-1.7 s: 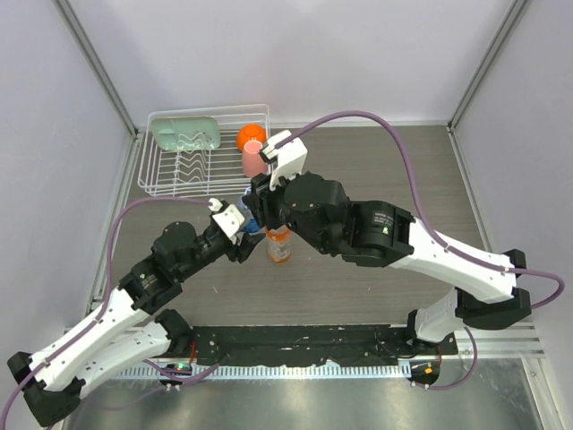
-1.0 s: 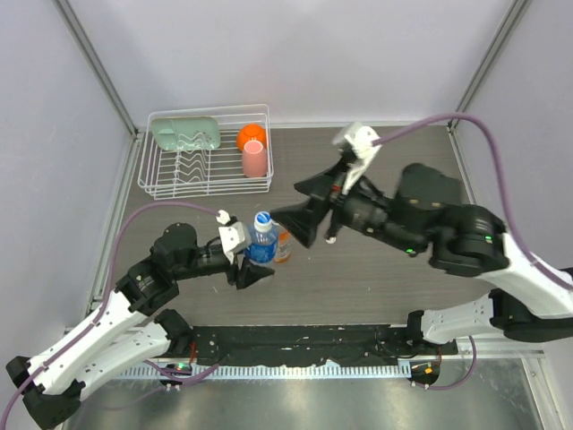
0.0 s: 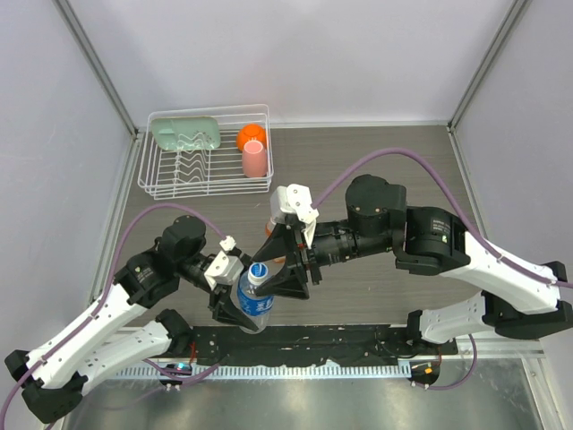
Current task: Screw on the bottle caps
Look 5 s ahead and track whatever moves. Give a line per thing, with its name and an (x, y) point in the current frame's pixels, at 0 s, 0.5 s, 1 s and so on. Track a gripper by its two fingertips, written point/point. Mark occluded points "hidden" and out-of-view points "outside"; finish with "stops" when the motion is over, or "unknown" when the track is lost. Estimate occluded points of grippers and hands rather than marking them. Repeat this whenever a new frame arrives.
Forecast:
blue-label water bottle: (255, 299) (254, 299) (254, 294) (254, 256) (240, 227) (234, 228) (244, 249) (244, 252) (245, 256) (245, 260) (236, 264)
robot's left gripper: (271, 305)/(258, 328) (270, 304)/(258, 328) (270, 302)/(258, 325) (265, 254)/(269, 277) (242, 224)/(257, 241) (240, 226)/(255, 241) (260, 251)/(267, 271) (261, 252)/(267, 274) (261, 258)/(267, 279) (262, 261)/(266, 283) (214, 237)/(233, 276)
robot's right gripper: (256, 291)/(254, 260) (252, 286)/(251, 259) (249, 280)/(249, 263) (246, 237)/(254, 224) (231, 203)/(244, 196) (218, 209)/(240, 195) (232, 234)/(246, 215) (233, 235)/(244, 218) (233, 245)/(246, 224) (235, 240)/(242, 229) (219, 248)/(226, 235)

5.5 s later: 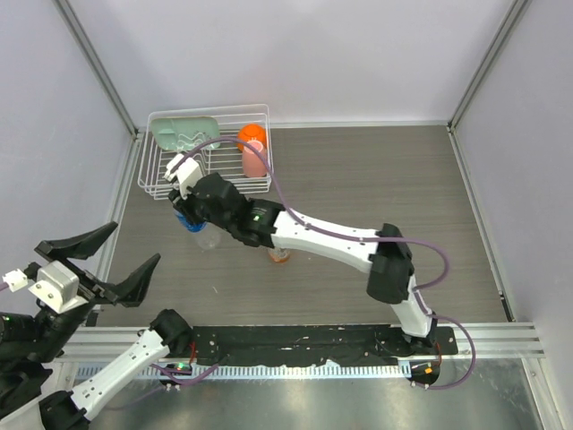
blue-label water bottle: (197, 225) (181, 210) (183, 216) (185, 221) stops
robot's left gripper: (120, 222)/(161, 252) (117, 225)/(157, 254) (118, 226)/(158, 254) (120, 225)/(160, 253) (123, 224)/(162, 251) (122, 223)/(162, 251) (119, 206)/(162, 230) (220, 148)/(252, 178) (319, 190)/(334, 210) (318, 221)/(327, 232) (326, 224)/(336, 233)
robot's right gripper: (177, 205)/(185, 196) (170, 193)/(179, 186) (174, 205)/(183, 198) (174, 204)/(184, 197) (171, 211)/(183, 200) (173, 221)/(192, 204) (176, 210)/(198, 187) (326, 150)/(326, 150) (421, 176)/(438, 180) (416, 181)/(433, 184) (407, 186)/(420, 187)

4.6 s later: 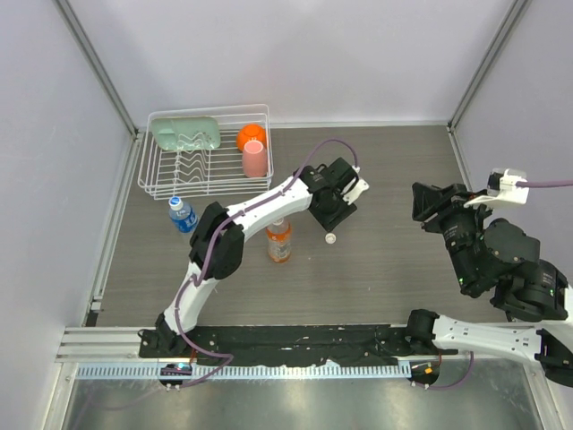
white bottle cap: (330, 238) (330, 239) (330, 244) (330, 247) (330, 250) (330, 250) hidden hidden (333, 231) stops
robot's left gripper: (322, 220)/(332, 230) (325, 225)/(334, 235) (328, 228)/(334, 234) (326, 227)/(333, 234) (327, 232)/(335, 240) (326, 241)/(333, 250) (326, 244)/(332, 252) (324, 233)/(332, 243) (330, 213)/(339, 221) (326, 220)/(334, 227) (328, 225)/(331, 229)
robot's right gripper: (413, 183)/(429, 186) (407, 186)/(419, 188) (405, 188)/(416, 189) (405, 188)/(416, 190) (403, 190)/(414, 191) (403, 190)/(414, 191) (404, 193)/(415, 194) stops

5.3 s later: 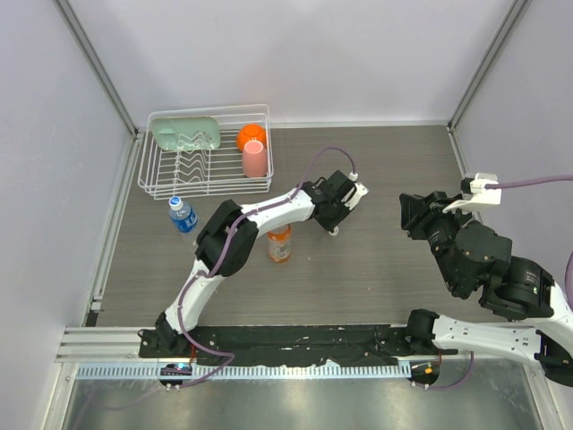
white bottle cap: (333, 230) (314, 182) (267, 177) (275, 185) (281, 190) (281, 187) (283, 186) (280, 185) (277, 186) (278, 187) hidden
robot's left gripper: (333, 228)/(333, 228) (312, 177)/(312, 177) (265, 171)/(265, 171) (278, 179)/(278, 179) (281, 186)/(281, 186) (280, 180)/(280, 180) (279, 180)/(279, 180) (277, 179)/(277, 179) (273, 180)/(273, 180) (272, 179)/(273, 181) (243, 165)/(269, 203)
robot's right gripper: (400, 195)/(412, 195) (398, 187)/(415, 193) (314, 182)/(324, 191) (290, 164)/(284, 177) (274, 168)/(267, 180) (275, 169)/(267, 180) (281, 168)/(274, 178) (278, 167)/(273, 176) (273, 171)/(271, 177) (273, 174)/(273, 178) (301, 171)/(305, 174)

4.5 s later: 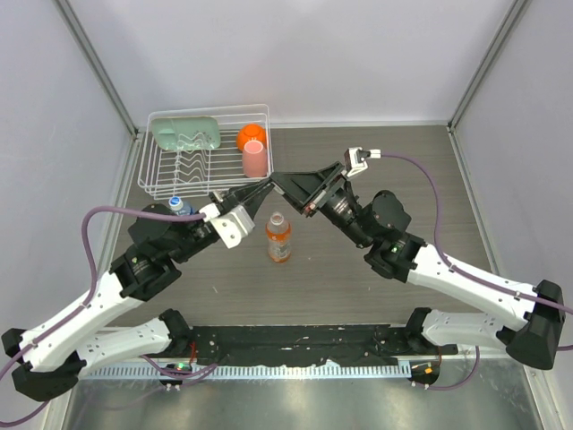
orange-label bottle: (278, 238) (278, 238) (278, 238) (278, 238) (279, 238) (278, 243) (273, 271) (276, 288) (276, 290) stops
robot's left gripper: (272, 179)/(274, 182) (243, 167)/(269, 207) (258, 212)/(280, 236) (271, 209)/(292, 230) (276, 211)/(294, 227) (290, 217)/(297, 227) (301, 268)/(305, 279) (309, 266)/(316, 287) (299, 252)/(308, 282) (259, 274)/(267, 305) (258, 278)/(266, 309)
robot's right gripper: (274, 174)/(274, 178) (304, 170)/(307, 173) (345, 173)/(352, 175) (353, 175)/(360, 176) (361, 178)/(368, 179) (361, 182)/(368, 183) (378, 177)/(385, 178) (383, 176)/(391, 178) (380, 177)/(389, 178) (370, 171)/(380, 173) (364, 171)/(375, 172)

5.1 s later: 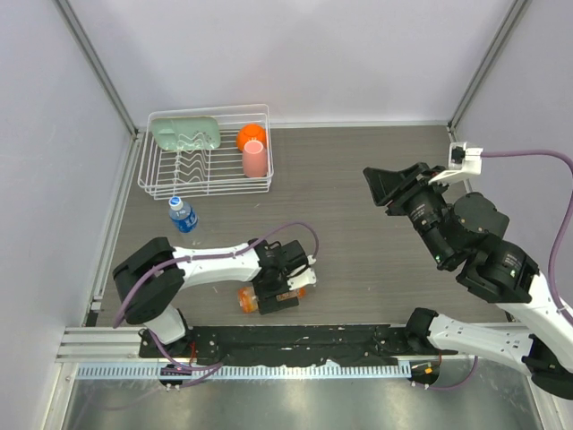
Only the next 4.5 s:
orange-label bottle: (275, 294) (273, 288) (275, 223) (282, 236) (294, 256) (297, 258) (293, 255) (288, 253) stops
robot's left gripper: (259, 280)/(266, 310) (260, 285)/(265, 304) (267, 219)/(277, 241) (282, 261)/(284, 271) (307, 256)/(308, 266) (306, 264)/(309, 276) (303, 256)/(307, 272) (300, 254)/(304, 272) stops
robot's right gripper: (366, 170)/(376, 171) (371, 168)/(382, 170) (373, 159)/(384, 160) (335, 163)/(346, 159) (312, 181)/(321, 173) (302, 189)/(310, 180) (284, 209)/(291, 199) (285, 210)/(292, 199) (285, 204)/(292, 193) (275, 212)/(282, 201)

